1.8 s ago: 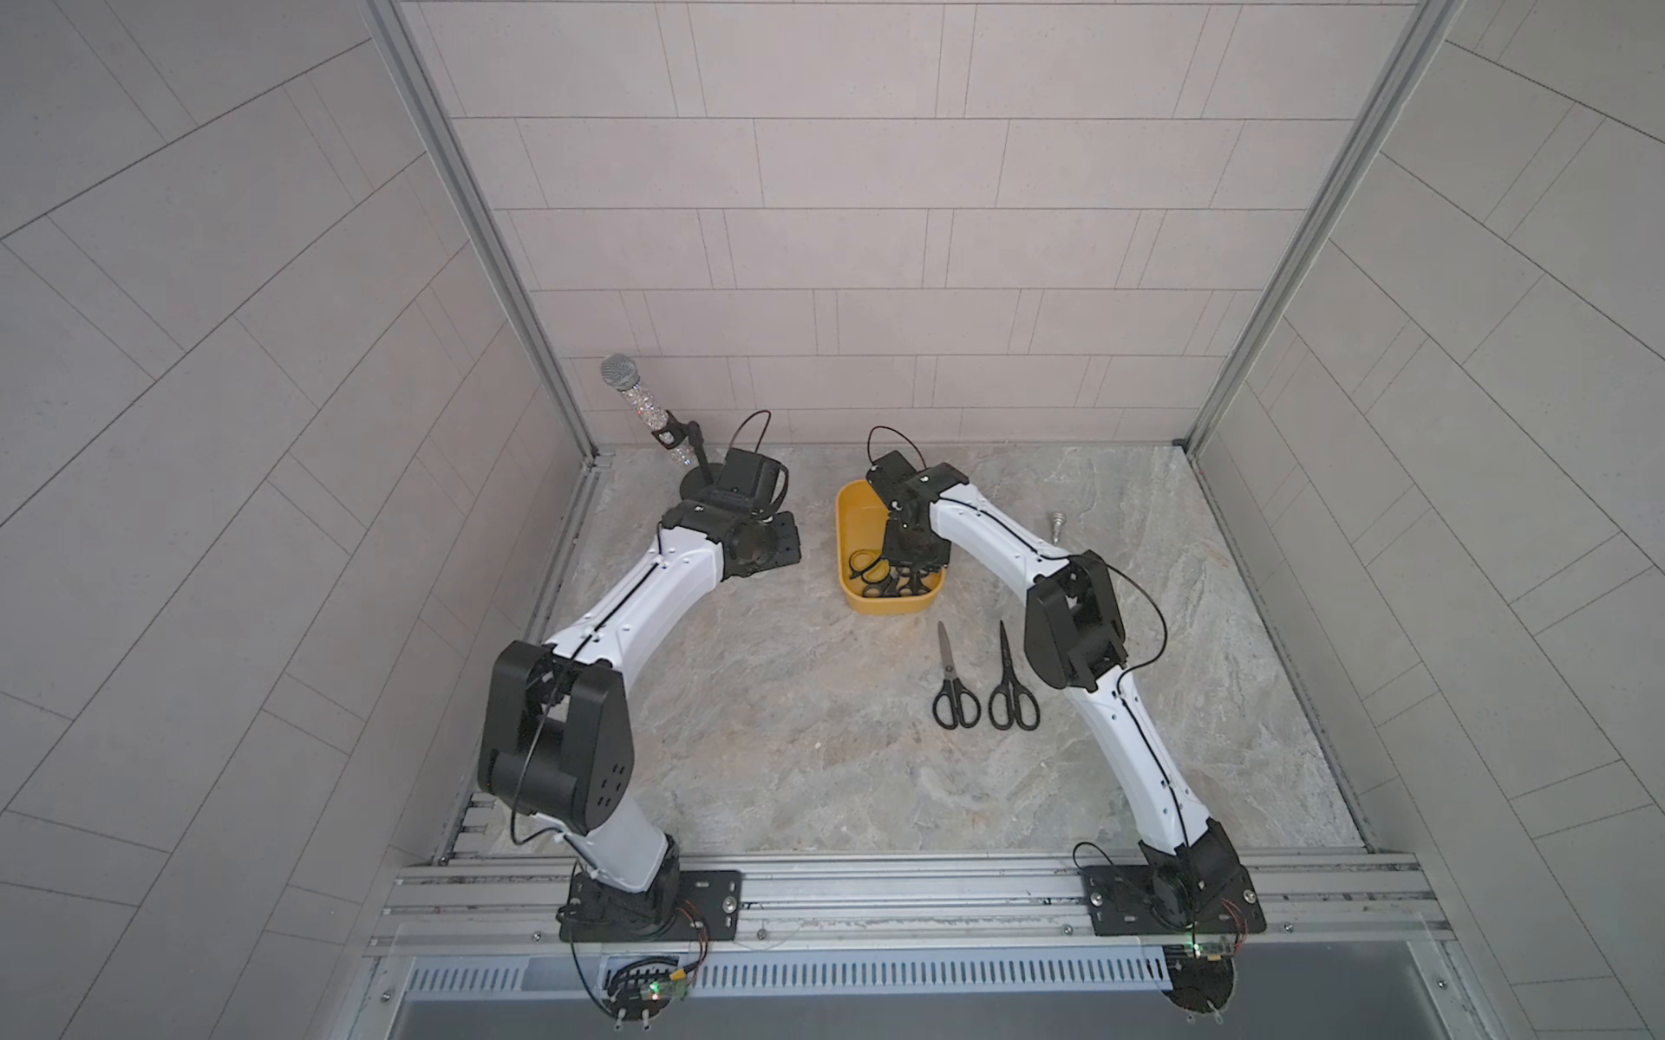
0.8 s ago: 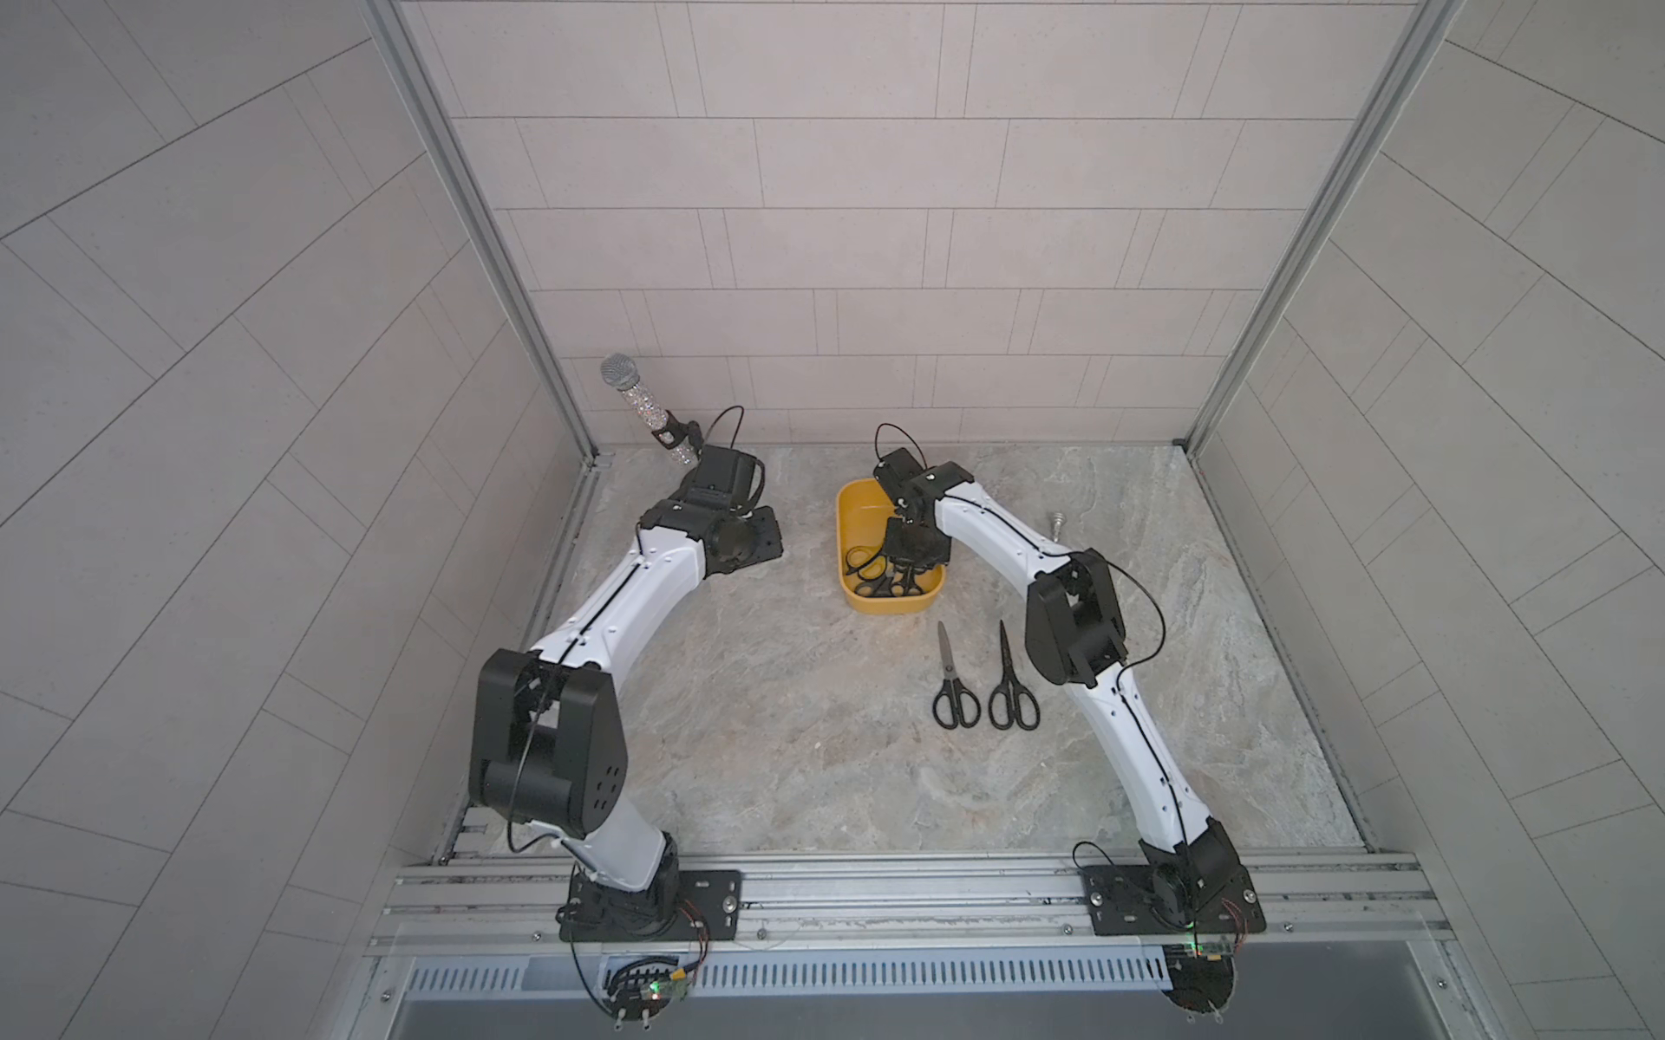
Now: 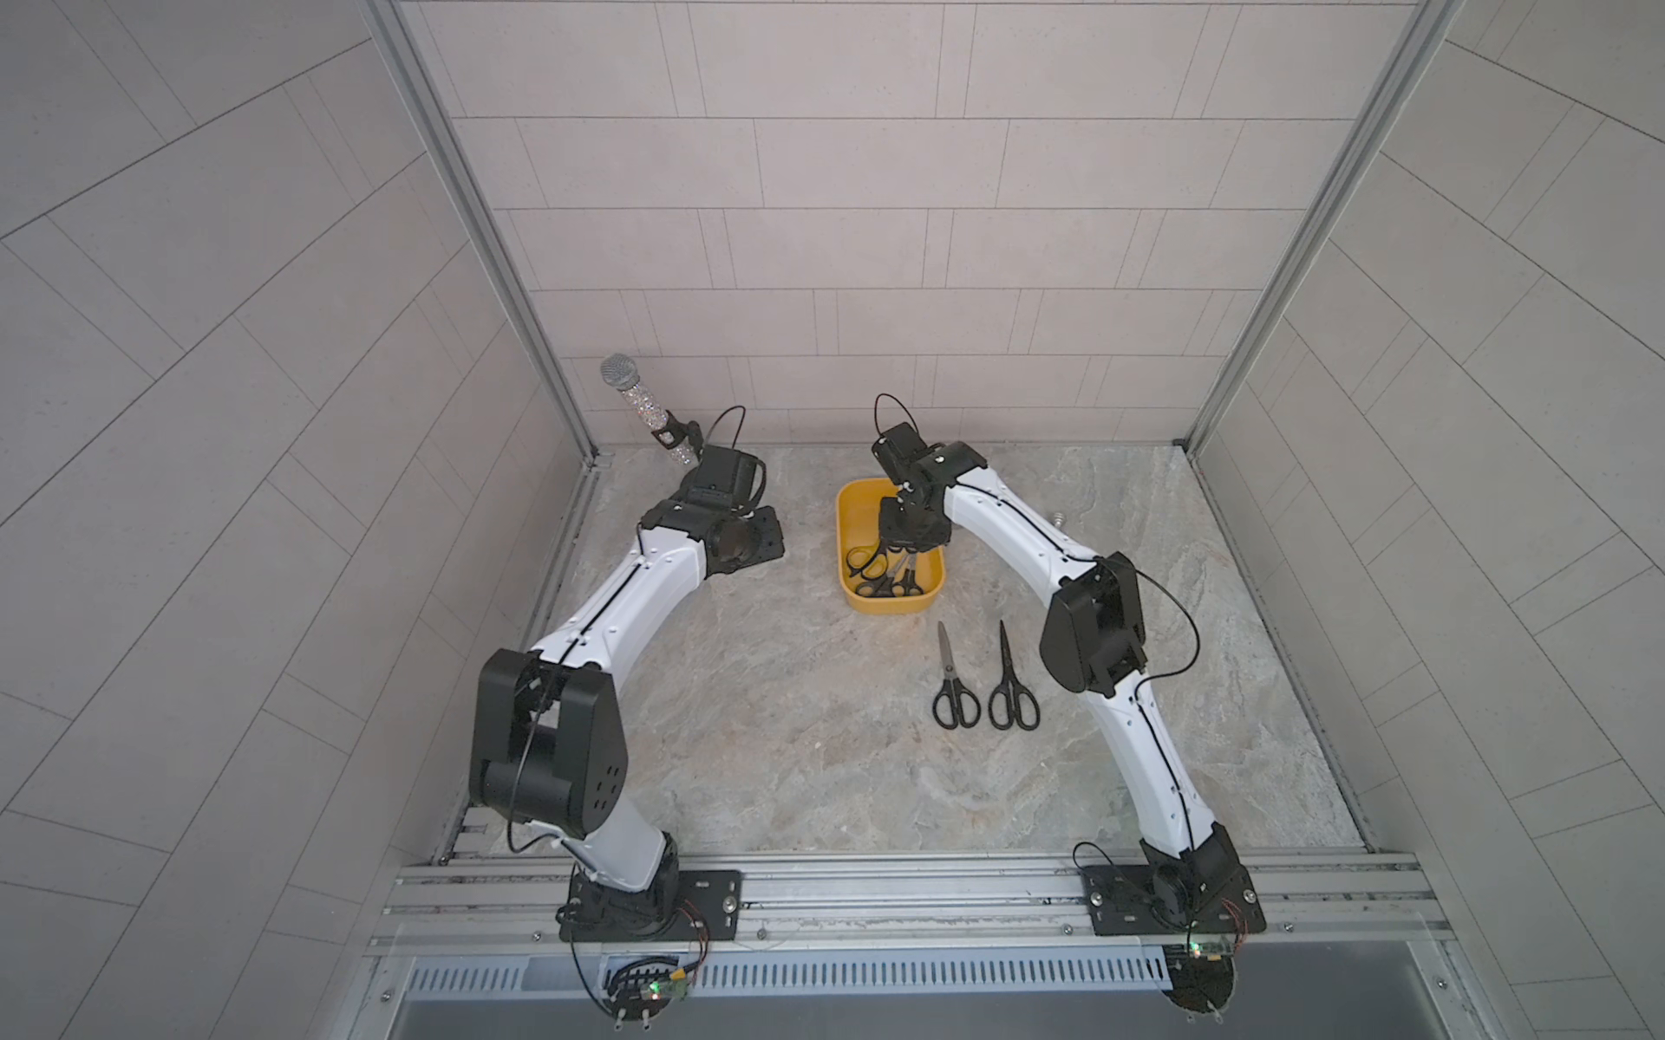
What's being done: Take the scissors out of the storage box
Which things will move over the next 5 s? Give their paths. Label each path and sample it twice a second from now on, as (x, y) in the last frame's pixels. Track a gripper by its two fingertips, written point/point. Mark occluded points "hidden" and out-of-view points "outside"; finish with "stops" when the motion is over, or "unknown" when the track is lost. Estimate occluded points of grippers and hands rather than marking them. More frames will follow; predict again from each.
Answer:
small gray-handled scissors: (908, 551) (913, 582) hidden hidden (898, 694) stops
left gripper: (747, 554)/(767, 549) (749, 546)/(770, 541) (749, 546)/(770, 541) (747, 547)/(768, 542) (745, 548)/(765, 543) (745, 549)/(765, 543) (759, 545)/(779, 541) (815, 537)/(835, 538) (856, 558)/(874, 562) (867, 560)/(884, 565) (872, 557)/(888, 563)
right gripper: (905, 549)/(913, 549) (911, 588)/(918, 588) (900, 681)/(908, 681) (898, 691)/(906, 691) (895, 700)/(903, 700) (891, 701)/(902, 701) (904, 679)/(925, 680) (974, 594)/(995, 599) (993, 573)/(1013, 579) stops

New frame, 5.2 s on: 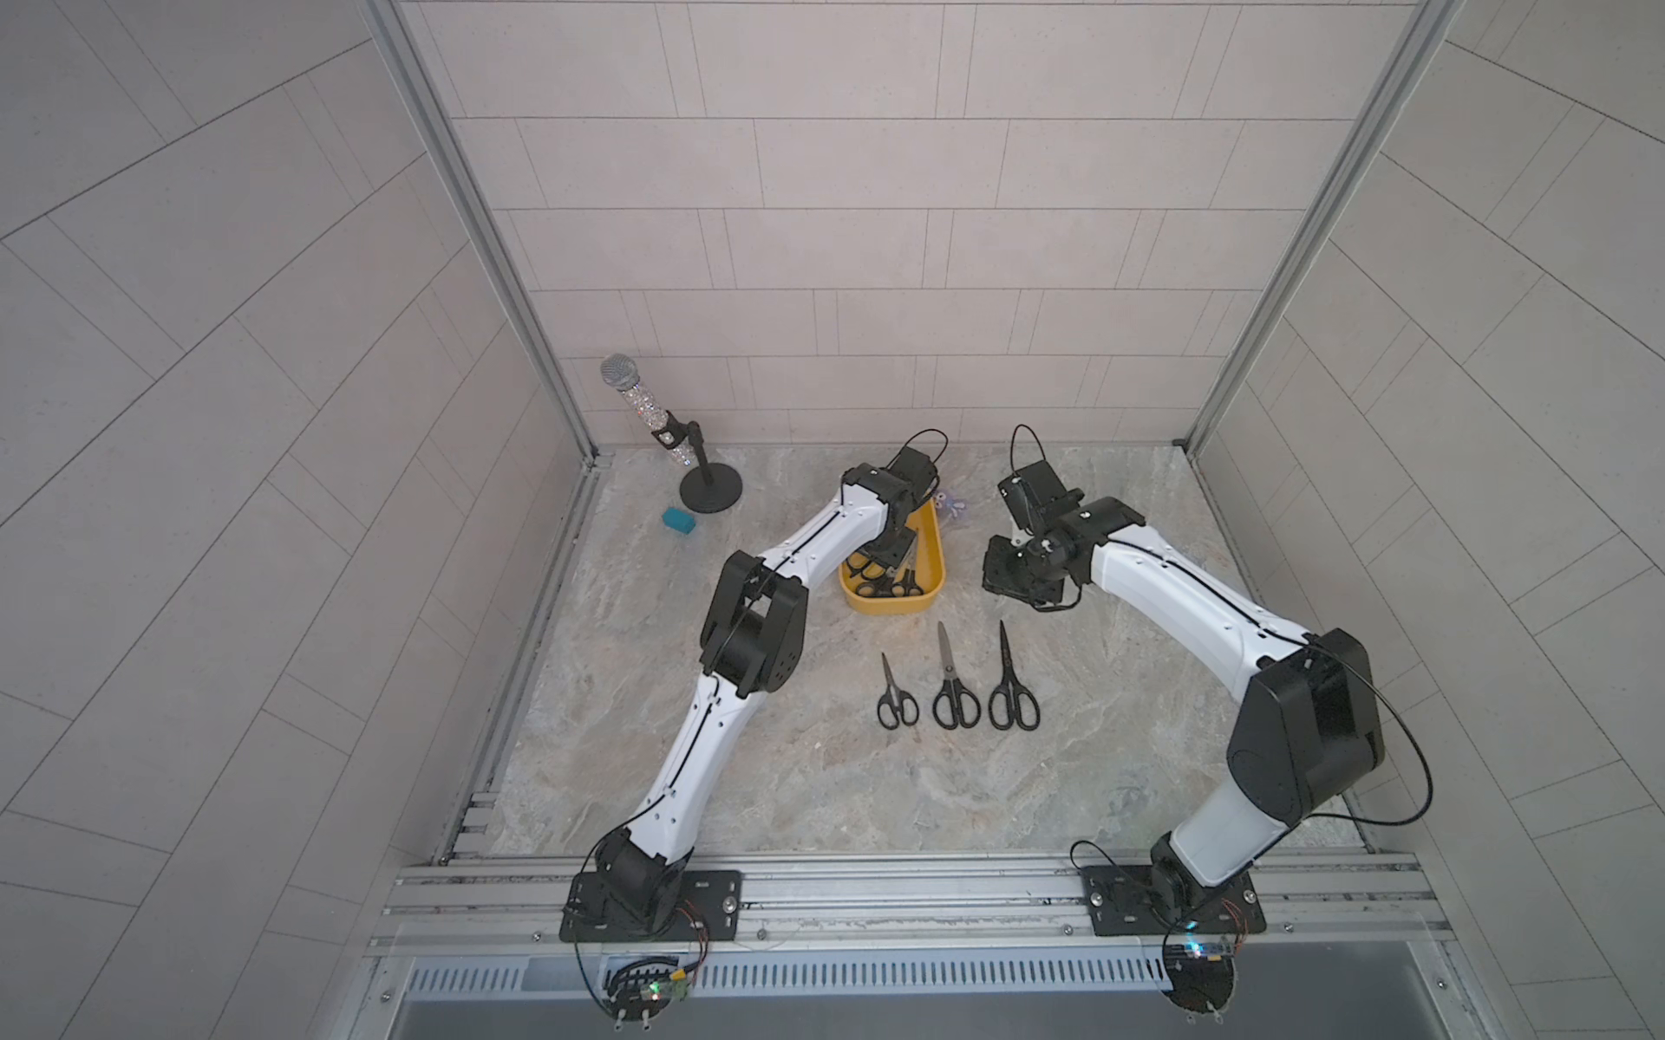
yellow and black scissors: (877, 549) (877, 549) (877, 549) (875, 550) (874, 551) hidden hidden hidden hidden (839, 681) (840, 681)
left gripper: (874, 556)/(890, 562) (873, 561)/(887, 566) (872, 565)/(883, 570) (871, 565)/(881, 569) (873, 556)/(880, 558) (868, 537)/(876, 540) (837, 580)/(845, 582) (817, 652)/(825, 652) (824, 686)/(832, 686) (834, 699)/(841, 699) (832, 699)/(846, 699)

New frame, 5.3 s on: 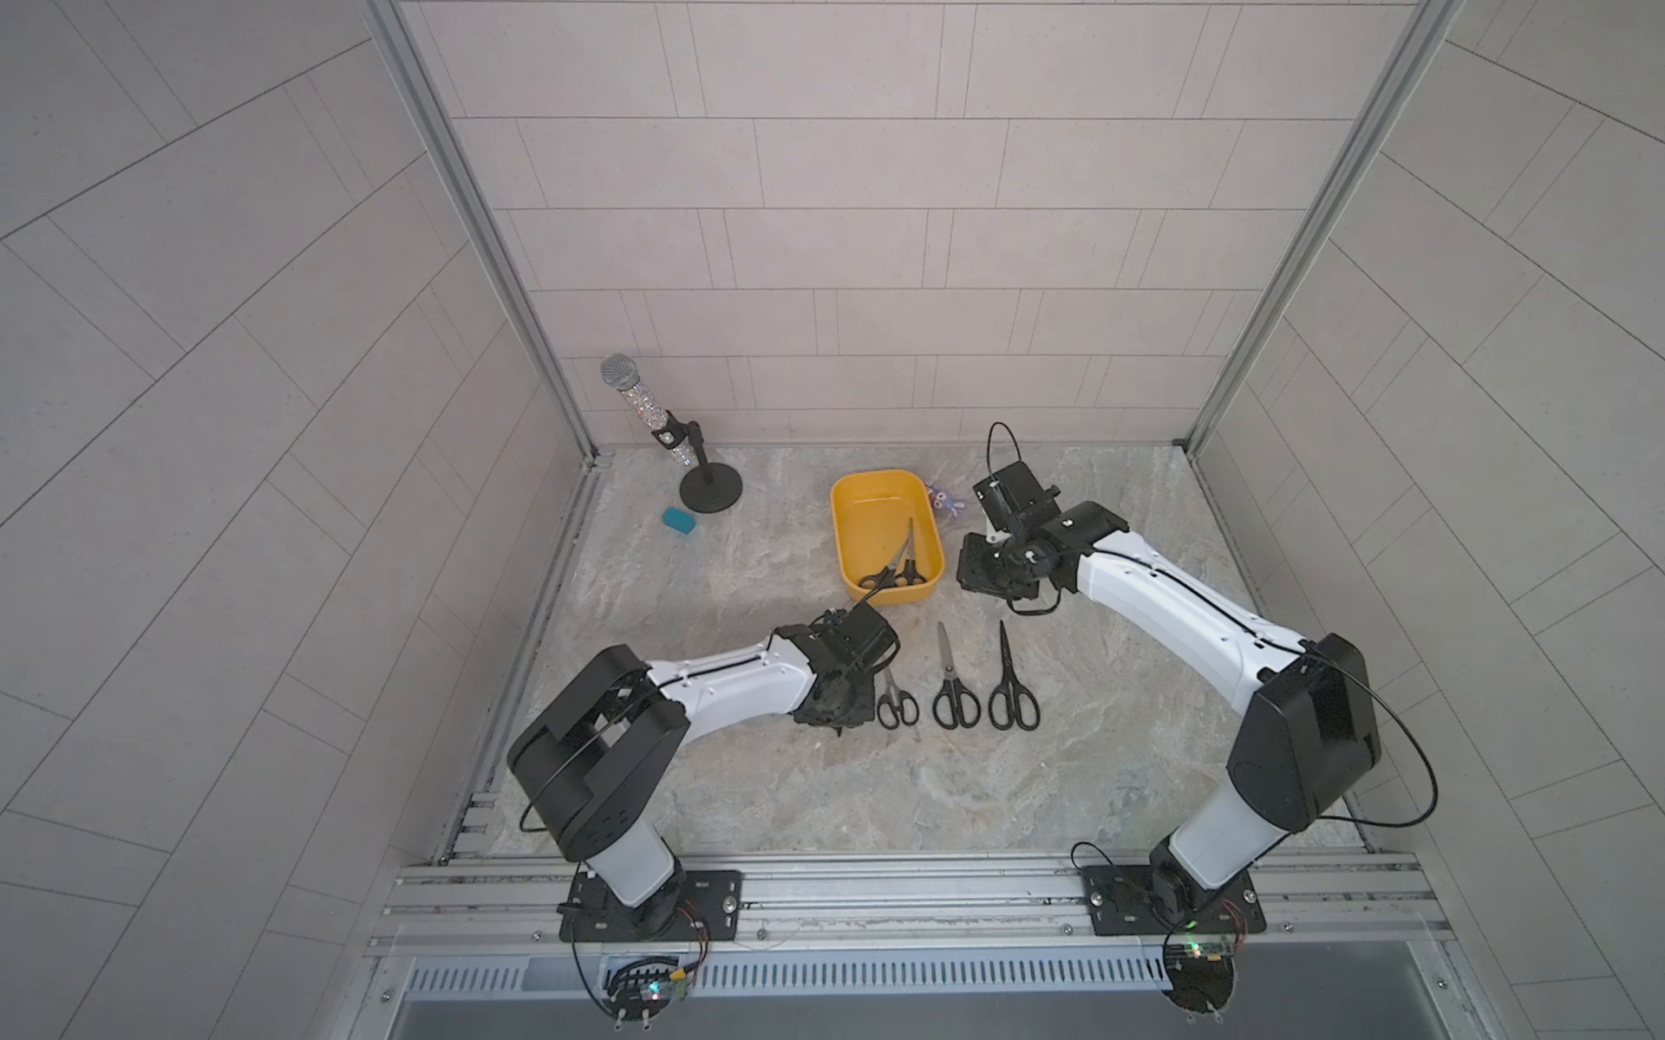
left gripper: (830, 699)/(848, 699) (832, 677)/(853, 677) (824, 613)/(844, 613) (807, 593)/(828, 593) (851, 554)/(871, 554) (887, 572)/(908, 575) (882, 575)/(903, 577) (879, 575)/(898, 577) (881, 568)/(891, 571) (877, 556)/(884, 559) (871, 546)/(879, 549)
right gripper: (978, 582)/(999, 588) (966, 569)/(987, 574) (932, 539)/(953, 544) (921, 551)/(942, 556) (960, 549)/(981, 554) (986, 554)/(1007, 559) (994, 554)/(1015, 559) stops

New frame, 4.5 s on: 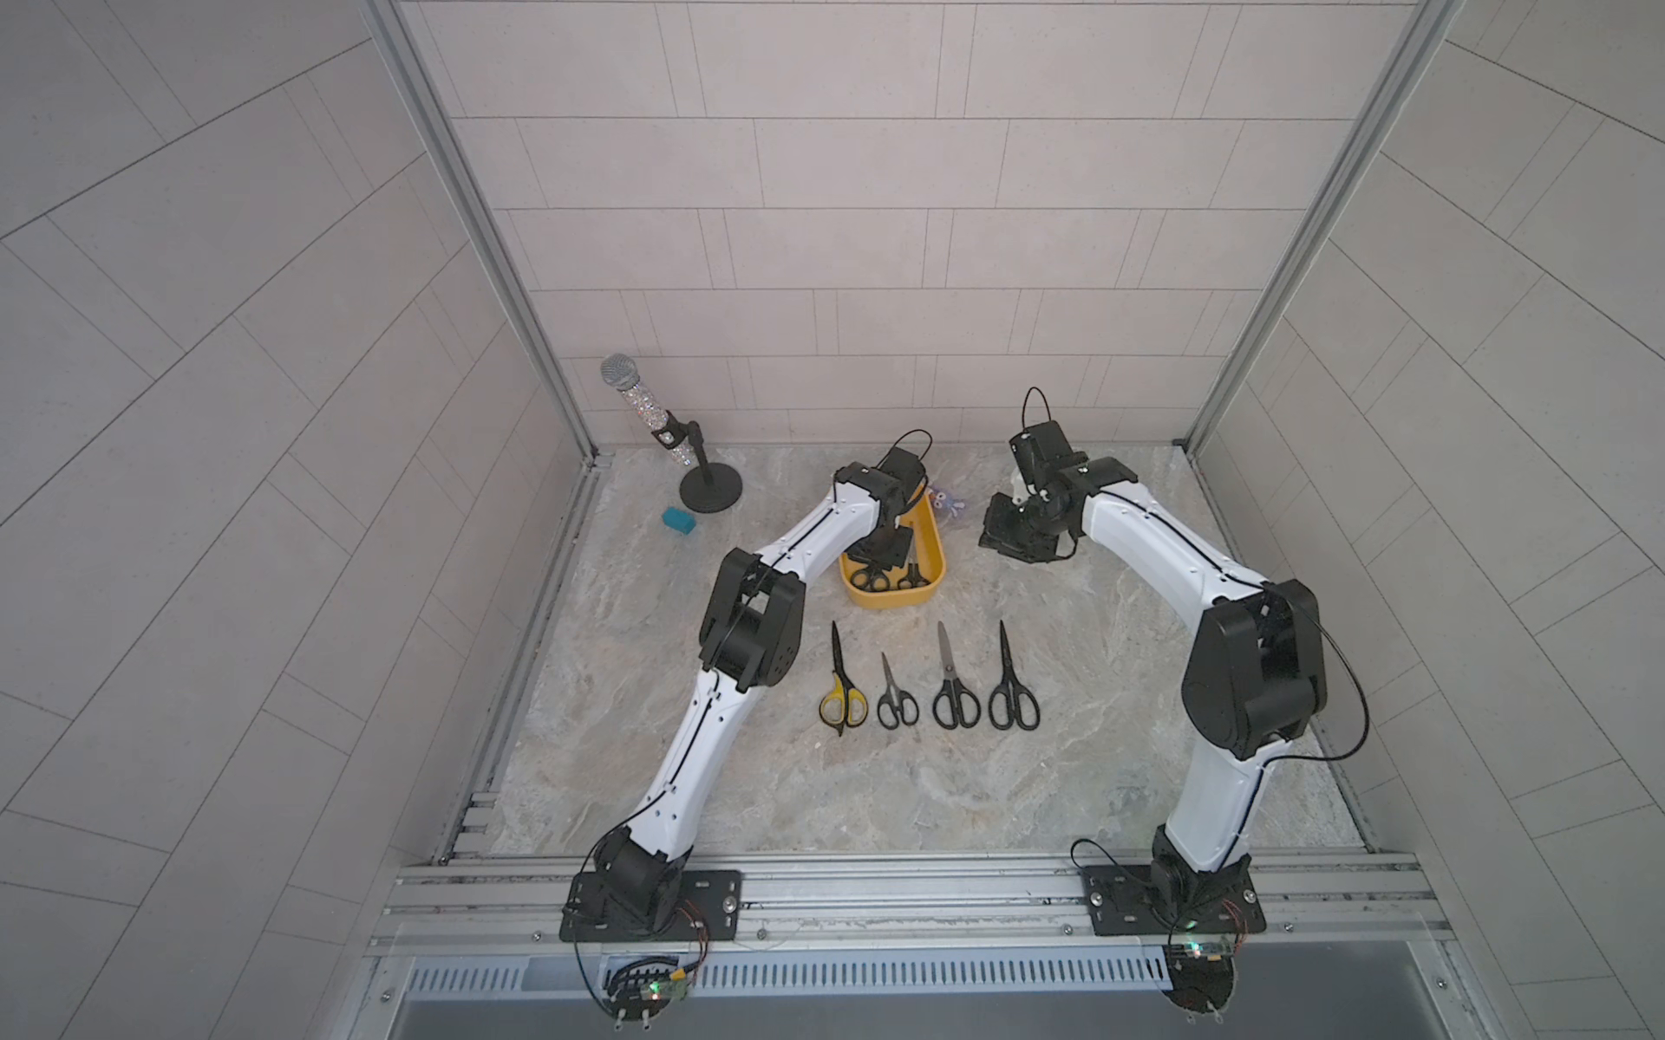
black-handled scissors: (879, 559) (874, 549) (871, 528) (846, 532) (797, 594) (777, 644) (780, 669) (781, 680) stops
left gripper: (877, 556)/(884, 559) (871, 546)/(879, 549) (869, 525)/(877, 528) (843, 534)/(851, 535) (795, 596)/(802, 596) (773, 647)/(781, 647) (775, 671)/(783, 671) (778, 683)/(786, 683) (777, 686)/(787, 686) (781, 665)/(799, 665) (810, 583)/(831, 583)
right gripper: (1002, 543)/(1022, 549) (1002, 543)/(1022, 549) (1002, 543)/(1022, 549) (996, 545)/(1017, 551) (977, 553)/(998, 558) (959, 558)/(980, 563) (955, 554)/(976, 560) (955, 554)/(976, 559) (955, 554)/(976, 559) (957, 552)/(978, 558) (967, 547)/(987, 552)

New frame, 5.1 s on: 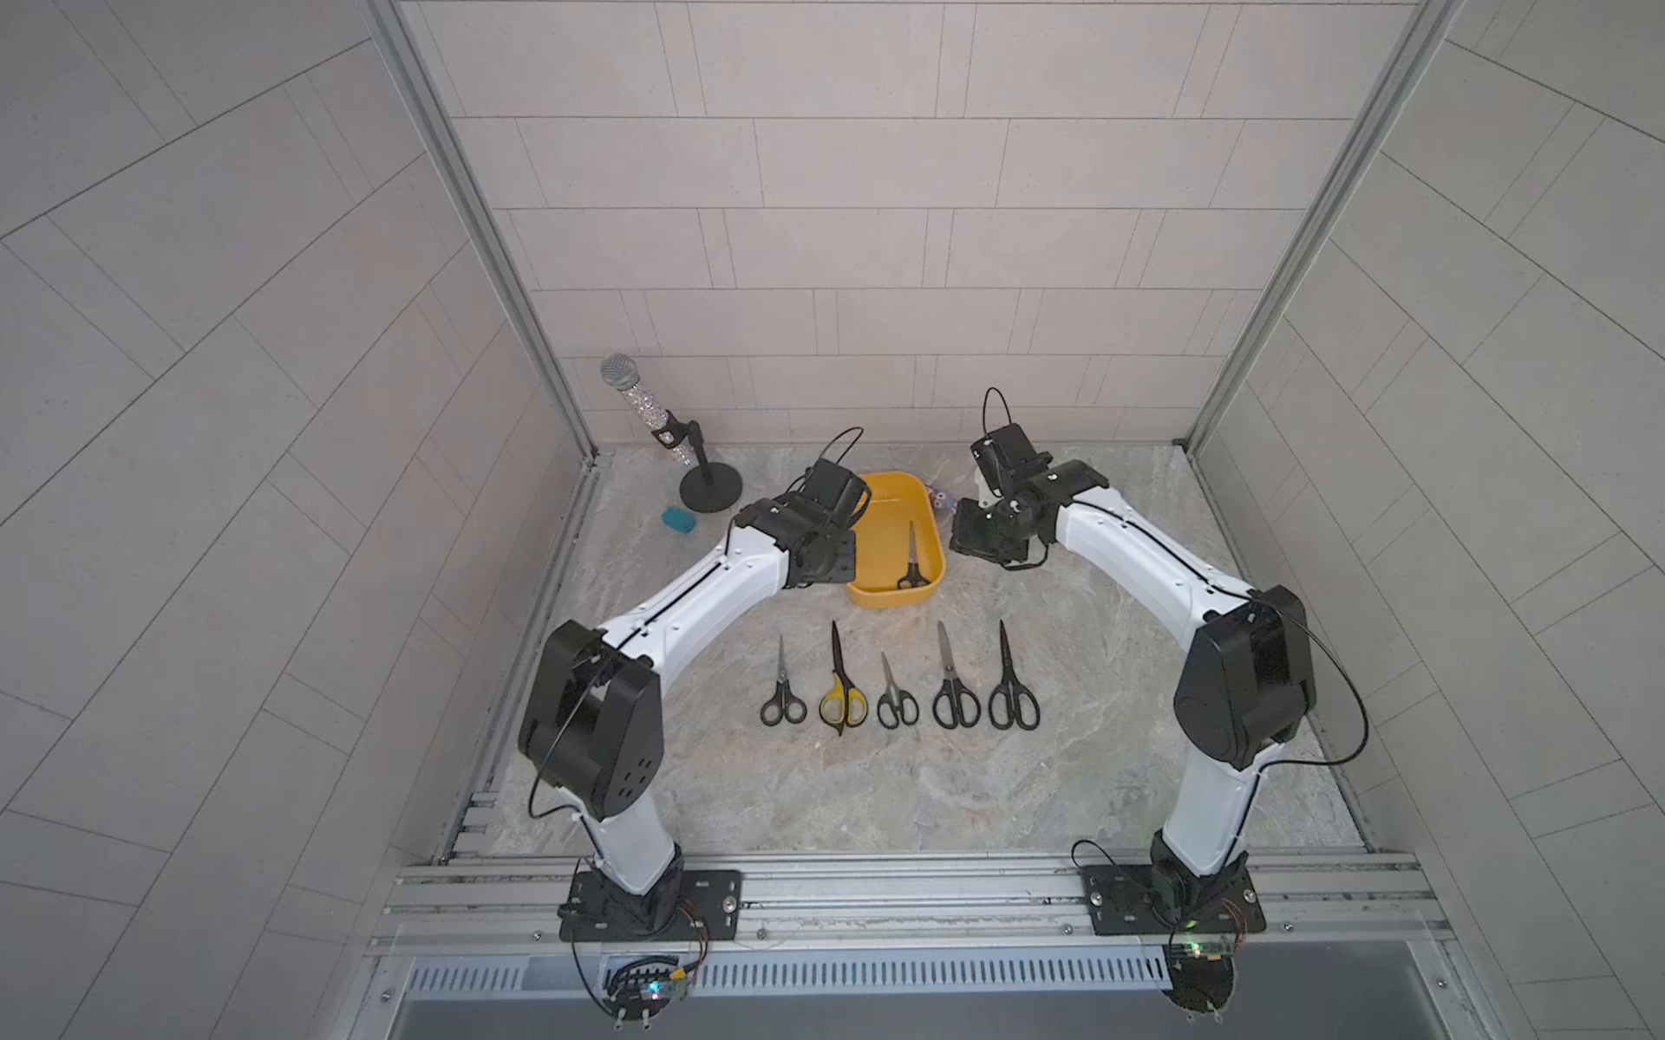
left gripper: (814, 572)/(835, 572) (884, 559)/(905, 560) (901, 574)/(920, 576) (900, 575)/(914, 578) (890, 569)/(900, 571) (882, 559)/(896, 561) (881, 558)/(899, 561) (881, 565)/(894, 568) (882, 565)/(890, 567) (884, 555)/(892, 557) (876, 544)/(884, 546)
right gripper: (968, 546)/(989, 551) (1003, 545)/(1023, 550) stops

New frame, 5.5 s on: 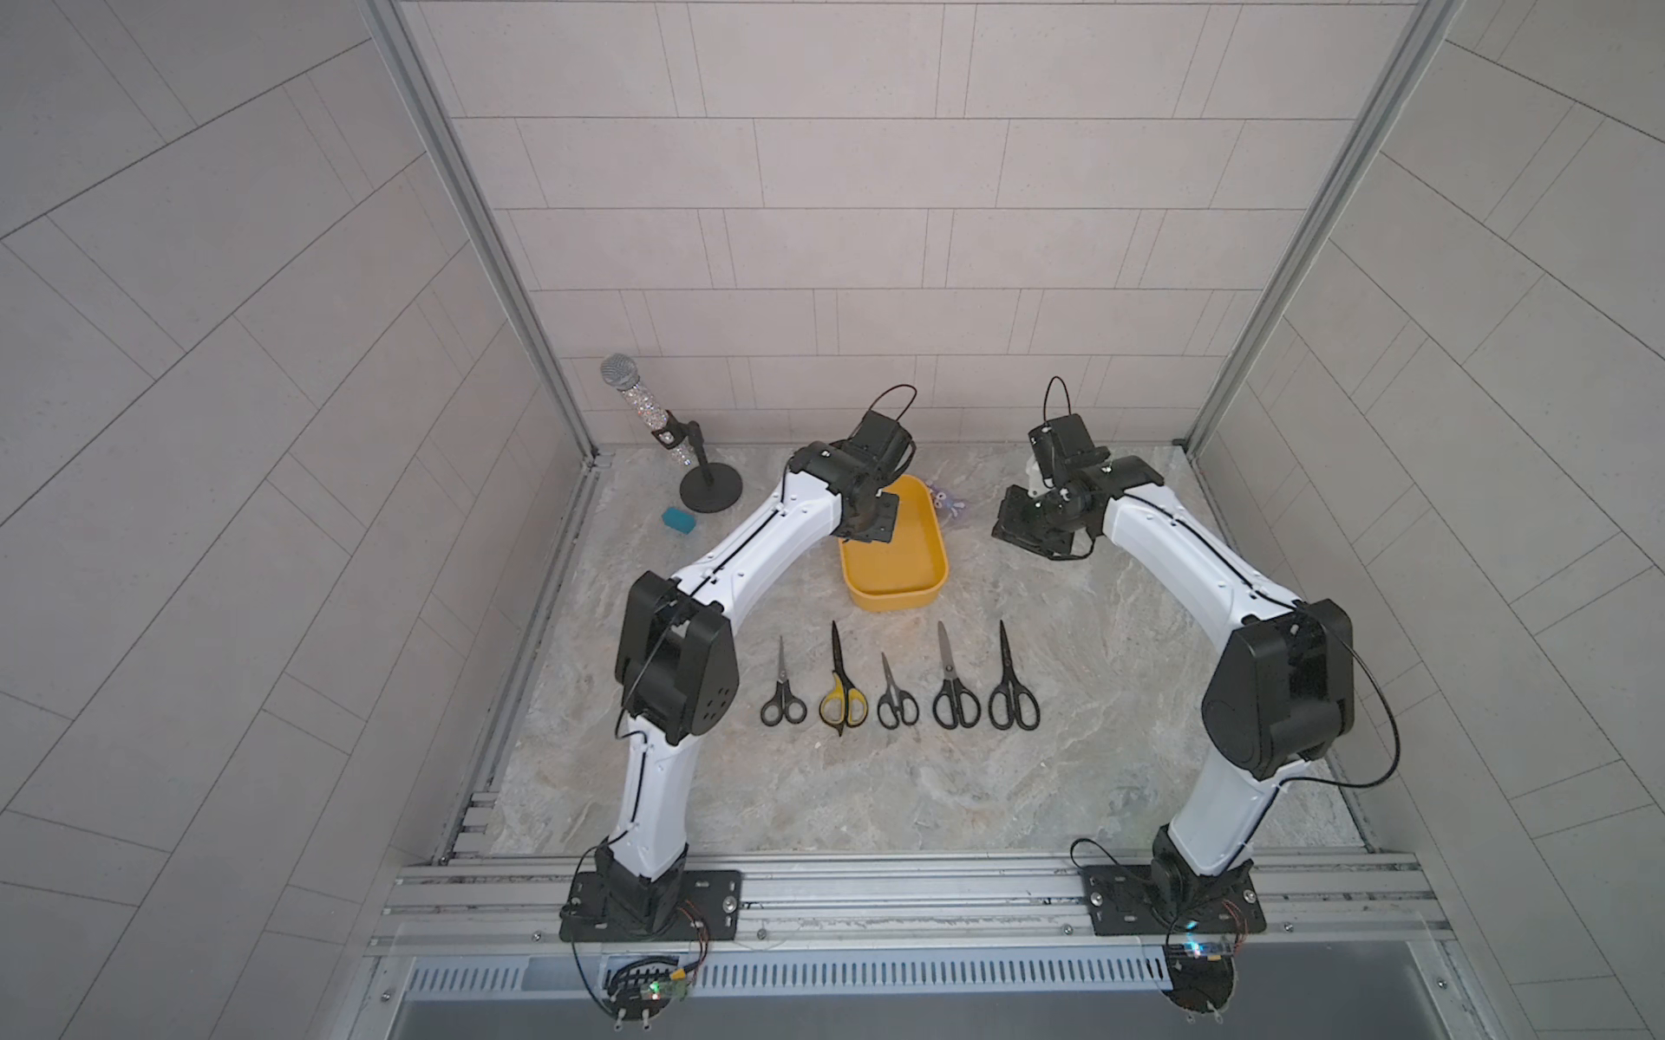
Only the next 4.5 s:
left gripper: (864, 533)/(871, 536) (812, 585)/(820, 585) (762, 650)/(770, 650) (733, 690)/(741, 690) (726, 700)/(734, 700) (726, 702)/(734, 702) (721, 702)/(741, 702) (700, 636)/(721, 636) (679, 569)/(700, 569) (678, 620)/(699, 620)
right gripper: (1012, 538)/(1033, 543) (1002, 538)/(1022, 543) (982, 544)/(1003, 549) (976, 546)/(996, 551) (976, 546)/(996, 551) (976, 546)/(996, 551) (973, 541)/(994, 546) (1045, 549)/(1065, 554) (1116, 556)/(1137, 562) (1115, 617)/(1136, 622)

